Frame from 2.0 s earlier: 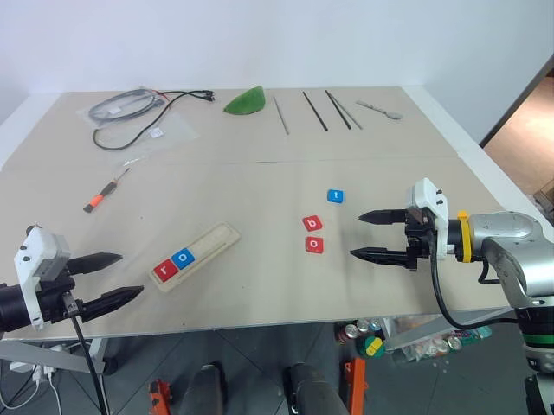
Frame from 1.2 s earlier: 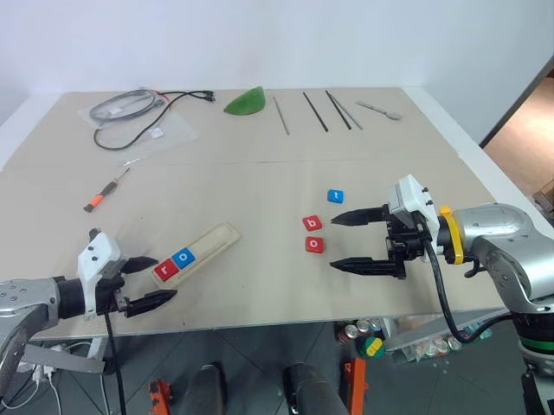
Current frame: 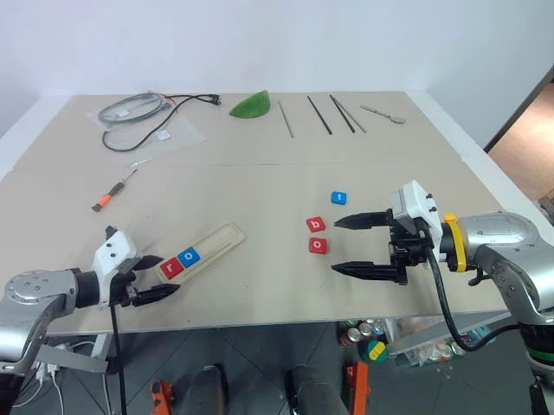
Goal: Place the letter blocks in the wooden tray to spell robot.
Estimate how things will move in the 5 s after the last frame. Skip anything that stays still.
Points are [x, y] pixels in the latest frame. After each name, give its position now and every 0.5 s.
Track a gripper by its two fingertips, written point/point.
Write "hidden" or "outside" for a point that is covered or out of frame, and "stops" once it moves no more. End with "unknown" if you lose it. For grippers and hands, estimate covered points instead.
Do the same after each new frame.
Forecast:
wooden tray: [200, 255] [228, 235] [235, 237] [243, 239] [248, 241] [249, 241] [250, 242] [247, 240] stops
red letter r block: [171, 268] [193, 241] [202, 239] [210, 236] [216, 238] [218, 238] [219, 238] [216, 237] stops
blue letter o block: [189, 257] [212, 235] [220, 236] [229, 236] [235, 238] [236, 238] [237, 238] [234, 237] stops
left gripper: [164, 259]/[181, 285] [191, 229]/[196, 261] [201, 227]/[202, 258] [211, 224]/[207, 255] [215, 218]/[212, 251] [212, 208]/[209, 242] [209, 197]/[207, 233] [211, 225]/[210, 265] [191, 235]/[194, 276] [191, 236]/[197, 277] [189, 232]/[196, 270]
right gripper: [333, 224]/[331, 267] [342, 223]/[341, 265] [347, 225]/[344, 267] [352, 226]/[347, 268] [354, 224]/[349, 266] [355, 221]/[350, 262] [357, 217]/[351, 259] [352, 199]/[334, 227] [347, 195]/[331, 219] [335, 199]/[321, 223] [326, 206]/[315, 231]

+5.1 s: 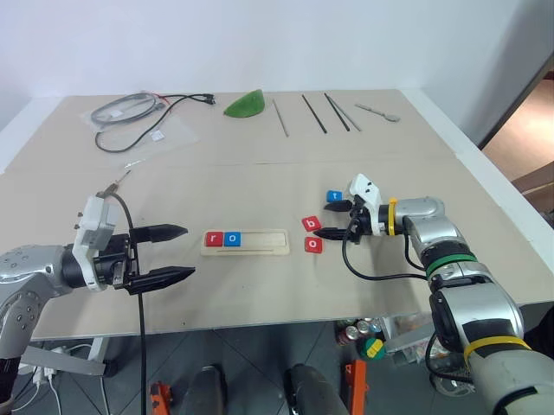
red letter b block: [312, 223] [312, 223] [311, 219] [299, 219] [271, 227] [262, 234] [255, 233] [251, 234] [250, 238] stops
left gripper: [189, 231]/[196, 269] [183, 232]/[192, 271] [179, 233]/[189, 270] [179, 234]/[189, 271] [183, 239]/[193, 275] [197, 241]/[205, 279] [193, 244]/[203, 281] [191, 245]/[202, 282] [191, 245]/[202, 282] [196, 241]/[206, 278] [204, 235]/[213, 274]
right gripper: [324, 207]/[313, 233] [313, 207]/[305, 233] [312, 208]/[304, 228] [301, 212]/[293, 227] [274, 220]/[263, 235] [266, 226]/[253, 240] [260, 225]/[247, 240] [256, 227]/[243, 242] [254, 230]/[241, 245] [268, 214]/[256, 237] [296, 201]/[287, 232]

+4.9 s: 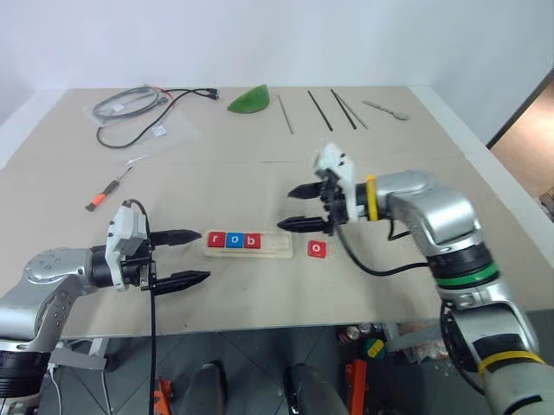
red letter o block: [317, 249] [312, 247] [314, 247] [313, 246] [307, 244] [284, 234] [274, 241] [270, 240] stops
left gripper: [203, 235]/[211, 273] [212, 236]/[218, 277] [217, 236]/[223, 277] [215, 237]/[222, 275] [209, 234]/[217, 271] [201, 235]/[211, 270] [199, 237]/[211, 272] [196, 236]/[208, 271] [198, 230]/[211, 266] [200, 227]/[213, 263] [203, 226]/[216, 260]
right gripper: [287, 195]/[277, 225] [332, 227]/[327, 262] [325, 230]/[316, 263] [316, 236]/[309, 259] [310, 236]/[306, 252] [287, 225]/[286, 244] [275, 231]/[276, 249] [272, 229]/[273, 248] [266, 228]/[268, 247] [269, 214]/[271, 237] [277, 190]/[277, 222]

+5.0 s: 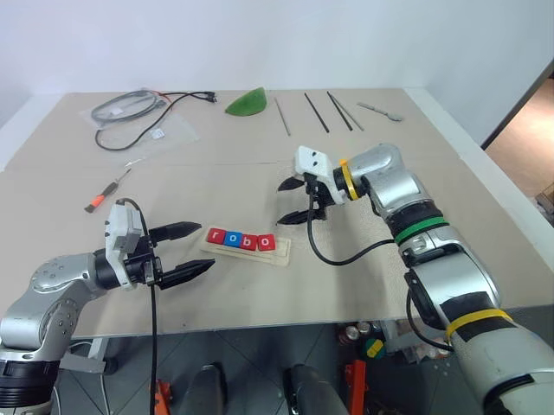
left gripper: [203, 226]/[216, 260] [203, 226]/[216, 261] [204, 226]/[217, 262] [204, 227]/[217, 263] [203, 225]/[216, 260] [203, 223]/[216, 257] [207, 221]/[219, 256] [217, 217]/[229, 255] [226, 211]/[235, 250] [221, 212]/[231, 250] [219, 212]/[230, 249]
right gripper: [277, 190]/[277, 222] [277, 202]/[275, 223] [274, 218]/[273, 231] [271, 234]/[270, 239] [275, 241]/[274, 244] [270, 242]/[270, 247] [285, 229]/[282, 238] [326, 191]/[314, 213] [357, 195]/[339, 214] [351, 192]/[332, 208] [336, 190]/[317, 206]

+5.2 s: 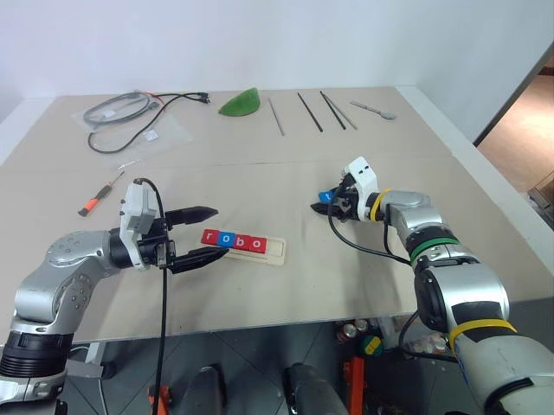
blue letter t block: [327, 197] [327, 197] [322, 197] [309, 198] [301, 197] [301, 197] [302, 196] [299, 203] [290, 225] [281, 247] [277, 247]
left gripper: [219, 212]/[229, 249] [218, 212]/[229, 250] [219, 211]/[230, 249] [220, 211]/[231, 249] [221, 211]/[231, 249] [221, 210]/[231, 247] [221, 209]/[231, 246] [216, 213]/[227, 250] [209, 223]/[220, 260] [201, 232]/[213, 270] [202, 232]/[214, 270]
right gripper: [330, 190]/[310, 206] [336, 193]/[318, 209] [333, 198]/[317, 214] [315, 201]/[300, 218] [313, 201]/[299, 218] [316, 196]/[300, 213] [311, 191]/[295, 205] [307, 197]/[296, 209] [297, 218]/[290, 232] [287, 238]/[283, 256] [282, 237]/[279, 256]

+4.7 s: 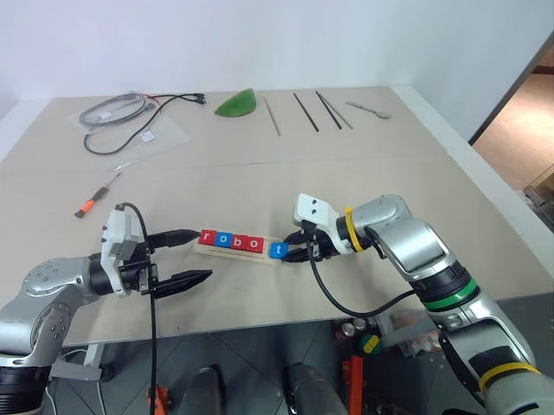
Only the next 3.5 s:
blue letter t block: [279, 250] [275, 245] [268, 245] stops
right gripper: [284, 240]/[281, 259] [281, 235]/[278, 254] [273, 235]/[270, 253] [274, 219]/[270, 245] [279, 218]/[275, 239] [278, 237]/[277, 244] [275, 243]/[274, 247] [274, 239]/[274, 244]

